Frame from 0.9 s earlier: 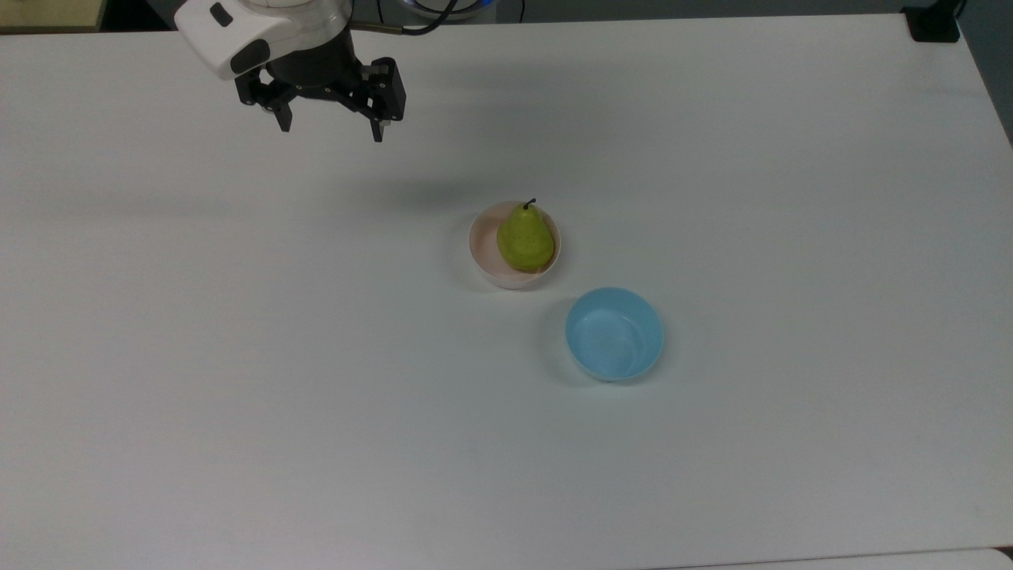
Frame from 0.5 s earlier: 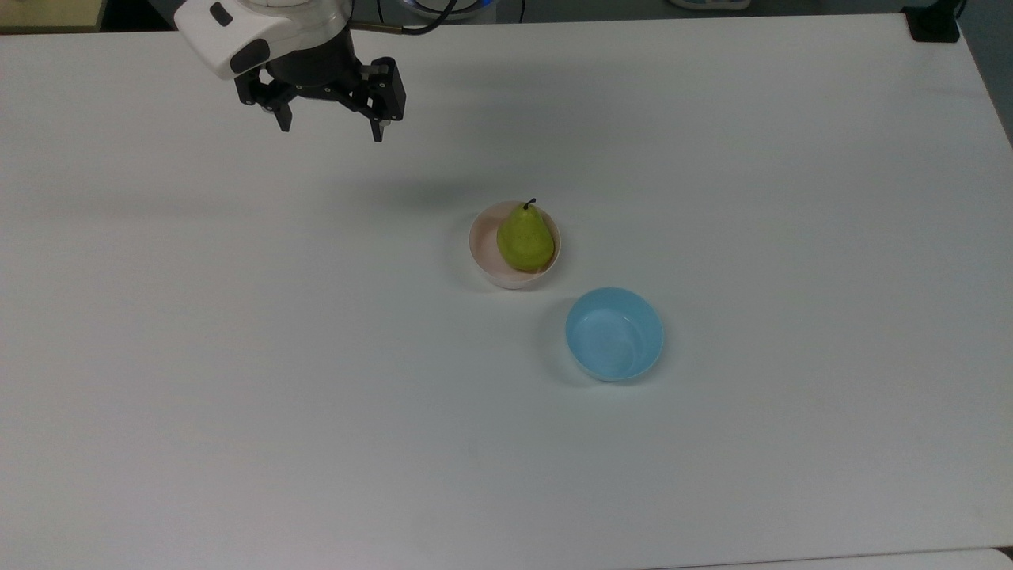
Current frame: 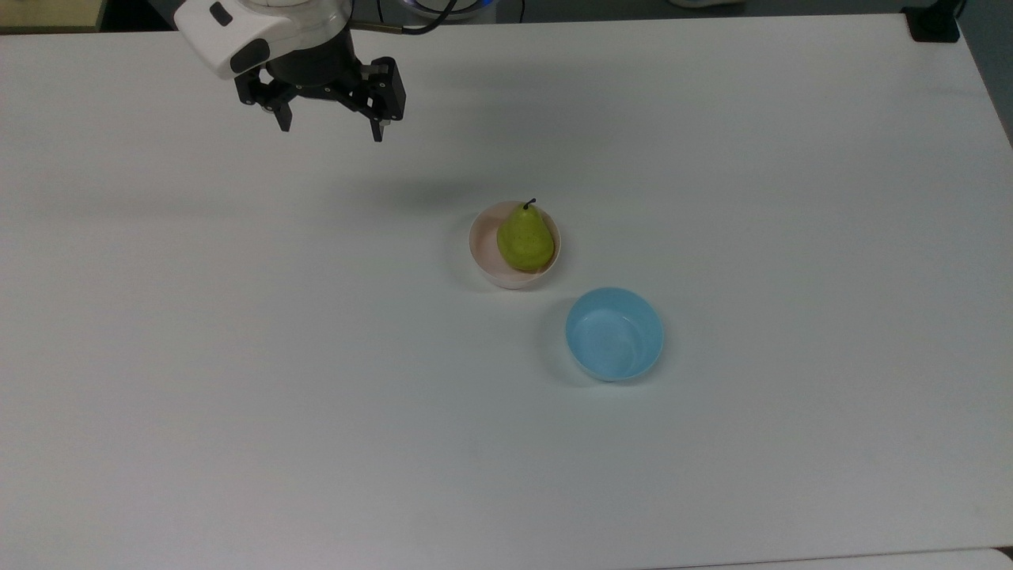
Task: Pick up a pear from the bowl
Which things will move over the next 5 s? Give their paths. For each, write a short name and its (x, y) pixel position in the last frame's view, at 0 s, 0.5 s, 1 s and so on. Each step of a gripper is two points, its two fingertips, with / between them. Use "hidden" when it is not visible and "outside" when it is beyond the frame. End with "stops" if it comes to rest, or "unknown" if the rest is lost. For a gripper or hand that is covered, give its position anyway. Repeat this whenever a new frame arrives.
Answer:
green pear: (526, 239) (526, 239) (526, 239) (526, 239) (526, 239) (524, 238) (520, 236) (485, 224) (376, 223) (347, 239) (350, 256)
black robot gripper: (286, 130)/(378, 141) (327, 136)/(419, 141) (403, 154)/(489, 147) (467, 189)/(544, 175) (486, 231)/(558, 218) (491, 246)/(554, 236) (493, 249)/(547, 240) (456, 235)/(514, 230) (346, 231)/(405, 233) (316, 246)/(378, 249) (313, 250)/(387, 254)

